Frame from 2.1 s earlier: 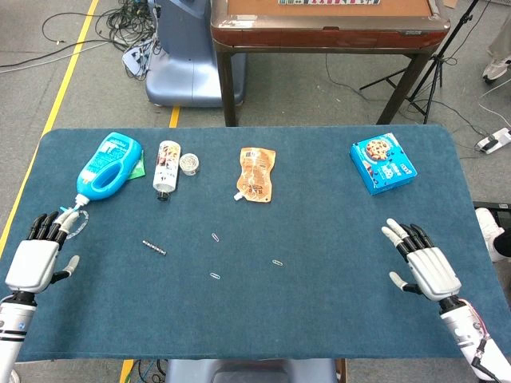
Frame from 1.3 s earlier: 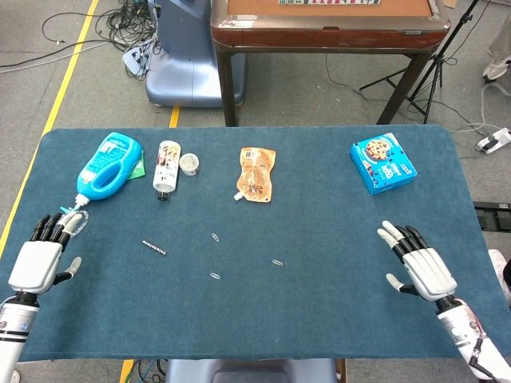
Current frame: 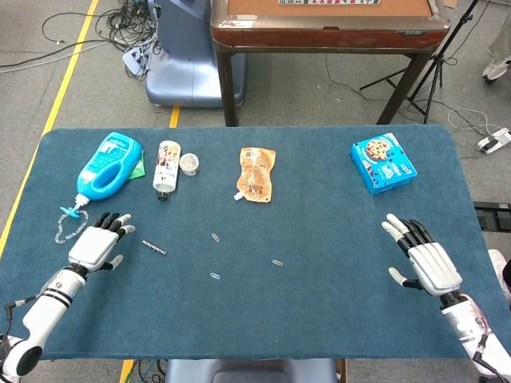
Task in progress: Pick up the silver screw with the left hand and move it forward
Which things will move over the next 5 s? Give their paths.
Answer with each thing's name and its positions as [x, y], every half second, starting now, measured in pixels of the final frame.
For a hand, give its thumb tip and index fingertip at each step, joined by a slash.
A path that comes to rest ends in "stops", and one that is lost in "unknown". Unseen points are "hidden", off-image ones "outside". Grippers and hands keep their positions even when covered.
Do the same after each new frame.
left hand: [121, 257]/[133, 229] [132, 255]/[143, 232] [138, 253]/[148, 234] [141, 251]/[148, 237] [145, 250]/[151, 237] [146, 248]/[151, 239] [146, 247]/[149, 240] [146, 247]/[148, 240] [146, 247]/[147, 241] [144, 246]/[145, 240] [141, 244]/[141, 239]

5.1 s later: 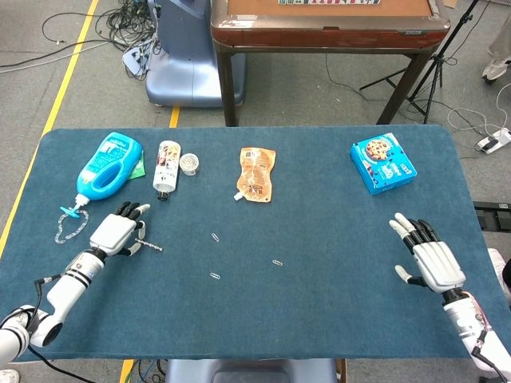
silver screw: [149, 244] [147, 242] [153, 241] [171, 240] [194, 240] [206, 240] [213, 239] [216, 237] [214, 233] [207, 224] [203, 215]
silver paper clip: [215, 237] [215, 237] [215, 237] [215, 237] [215, 237] [215, 237] [215, 237] [220, 239] [218, 235] [214, 229] [204, 222]
left hand: [140, 243]/[141, 239] [138, 243]/[140, 237] [146, 242]/[148, 237] [164, 242]/[166, 236] [189, 241]/[191, 235] [201, 240]/[203, 234] [208, 239]/[211, 233] [212, 238]/[215, 232] [210, 234]/[212, 228] [202, 228]/[207, 217] [186, 226]/[203, 196]
right hand: [397, 267]/[390, 222] [395, 268]/[389, 222] [396, 268]/[390, 222] [398, 265]/[393, 219] [404, 263]/[401, 214] [408, 260]/[407, 211] [411, 258]/[411, 209] [414, 257]/[414, 208] [413, 257]/[413, 208] [409, 259]/[408, 211] [408, 260]/[407, 212]

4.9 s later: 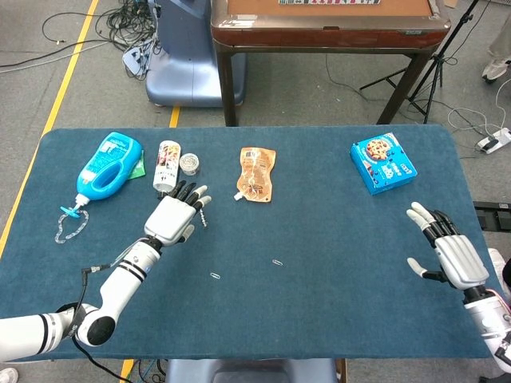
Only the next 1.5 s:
left hand: [192, 227]/[210, 198] [161, 225]/[176, 188] [87, 241]/[87, 198] [58, 251]/[55, 208]
right hand: [409, 259]/[407, 211] [407, 263]/[405, 215] [396, 271]/[388, 225] [389, 275]/[380, 231]

